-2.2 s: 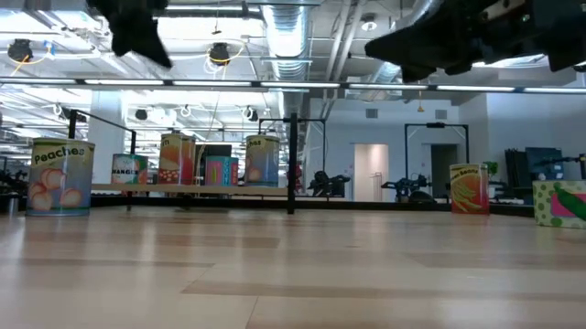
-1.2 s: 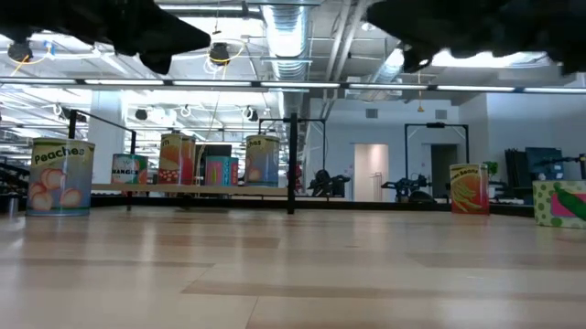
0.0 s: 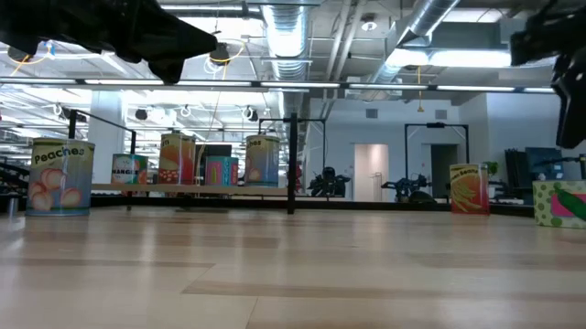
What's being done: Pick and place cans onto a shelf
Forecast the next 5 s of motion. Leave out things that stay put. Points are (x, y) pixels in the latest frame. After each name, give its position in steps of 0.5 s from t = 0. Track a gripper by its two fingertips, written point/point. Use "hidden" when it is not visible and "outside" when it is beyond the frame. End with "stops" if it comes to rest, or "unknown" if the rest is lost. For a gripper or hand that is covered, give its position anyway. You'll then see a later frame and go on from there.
green spotted can: (567, 204) (567, 204) (568, 204) (556, 200) (478, 182) (337, 167) (261, 185) (237, 193) (231, 194) stops
robot's left gripper: (216, 43)/(216, 43) (207, 35)/(207, 35) (174, 45)/(174, 45) (166, 30)/(166, 30) (167, 35)/(167, 35) (167, 38)/(167, 38) (167, 42)/(167, 42) (167, 41)/(167, 41) (166, 42)/(166, 42) (164, 49)/(164, 49) (167, 60)/(167, 60)
robot's right gripper: (567, 150)/(563, 145) (551, 185)/(553, 179) (546, 186)/(551, 182) (551, 188)/(555, 186) (470, 144)/(470, 144) (327, 145)/(327, 145) (252, 171)/(252, 171) (239, 180)/(239, 179) (224, 172)/(226, 170) (192, 139)/(192, 139) (197, 116)/(197, 116)

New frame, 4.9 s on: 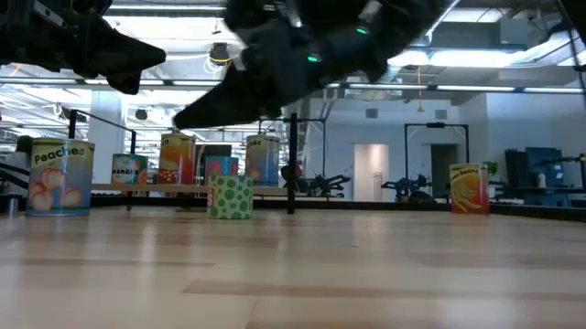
green spotted can: (230, 197) (230, 197) (230, 197) (230, 197) (230, 197) (230, 197) (230, 197) (230, 192) (232, 165) (235, 138) (236, 123)
robot's left gripper: (165, 56)/(165, 56) (181, 68)/(181, 68) (205, 95)/(205, 95) (212, 92)/(212, 92) (234, 110)/(234, 110) (239, 150)/(238, 151) (240, 171)/(238, 174) (236, 183)/(235, 184) (223, 111)/(223, 111) (234, 65)/(234, 65) (240, 113)/(241, 113)
robot's right gripper: (177, 127)/(177, 127) (307, 102)/(307, 102) (371, 95)/(371, 96) (391, 91)/(391, 91) (393, 131)/(393, 131) (377, 108)/(377, 108) (374, 106)/(374, 106) (374, 106)/(374, 106) (375, 107)/(375, 107) (375, 108)/(375, 108) (376, 113)/(376, 113)

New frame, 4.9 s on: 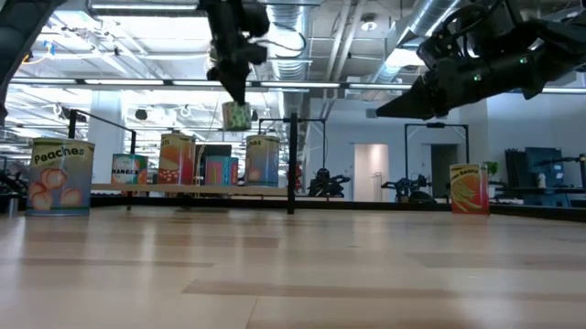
green spotted can: (236, 116) (234, 146) (231, 165) (230, 172) stops
robot's left gripper: (240, 104)/(240, 104) (239, 135)/(239, 135) (237, 154)/(237, 154) (234, 161)/(234, 161) (236, 160)/(237, 160) (236, 160)/(237, 160) (236, 160)/(237, 160) (238, 157)/(243, 156) (245, 125)/(246, 125) (245, 80)/(245, 80) (230, 60)/(230, 60)

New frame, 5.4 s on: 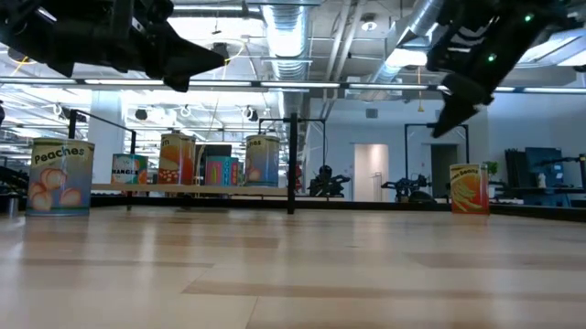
red green beans can: (470, 189) (470, 189) (470, 189) (468, 189) (457, 176) (401, 163) (306, 164) (257, 177) stops
robot's left gripper: (223, 60)/(223, 60) (222, 61)/(222, 61) (222, 63)/(222, 63) (222, 64)/(222, 64) (223, 66)/(223, 66) (223, 66)/(223, 66) (223, 67)/(223, 67) (223, 73)/(223, 73) stops
robot's right gripper: (431, 137)/(432, 137) (460, 148)/(473, 143) (451, 162)/(463, 159) (455, 175)/(460, 173) (452, 154)/(452, 154) (409, 125)/(409, 125) (300, 122)/(300, 122) (255, 139)/(255, 139) (253, 139)/(253, 139) (248, 136)/(250, 136) (309, 85)/(307, 86)

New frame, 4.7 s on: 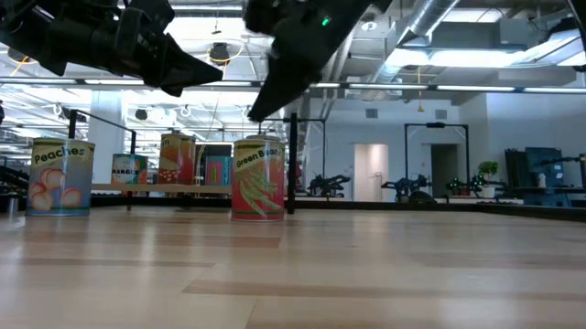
red green beans can: (258, 180) (258, 180) (258, 180) (258, 180) (258, 180) (254, 156) (224, 117) (194, 105) (194, 146) (191, 159) (190, 164)
robot's left gripper: (222, 75)/(222, 75) (218, 70)/(218, 70) (238, 78)/(238, 78) (261, 100)/(259, 97) (264, 140)/(262, 141) (256, 144)/(256, 144) (208, 46)/(208, 46) (198, 88)/(198, 88) (205, 127)/(205, 127) (198, 141)/(198, 141) (201, 144)/(201, 144)
robot's right gripper: (250, 122)/(252, 123) (323, 99)/(323, 99) (340, 94)/(340, 94) (348, 100)/(348, 100) stops

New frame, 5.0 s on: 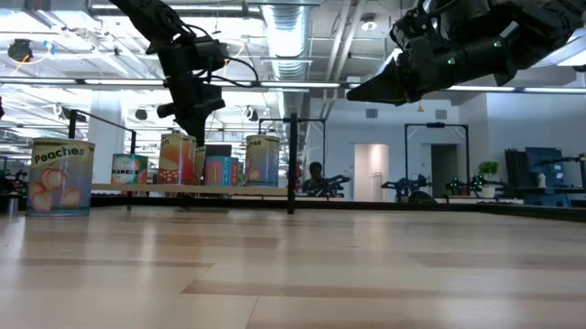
robot's left gripper: (201, 144)/(201, 144) (199, 139)/(199, 139) (196, 141)/(196, 141) (197, 141)/(199, 141) (206, 110)/(208, 110) (207, 72)/(207, 72) (192, 50)/(192, 50) (191, 46)/(191, 45) (191, 50)/(191, 50) stops
robot's right gripper: (347, 96)/(347, 96) (346, 96)/(346, 96) (346, 96)/(346, 96) (346, 96)/(346, 96) (346, 93)/(346, 93) (342, 83)/(342, 83) (425, 113)/(425, 113) outside outside outside outside

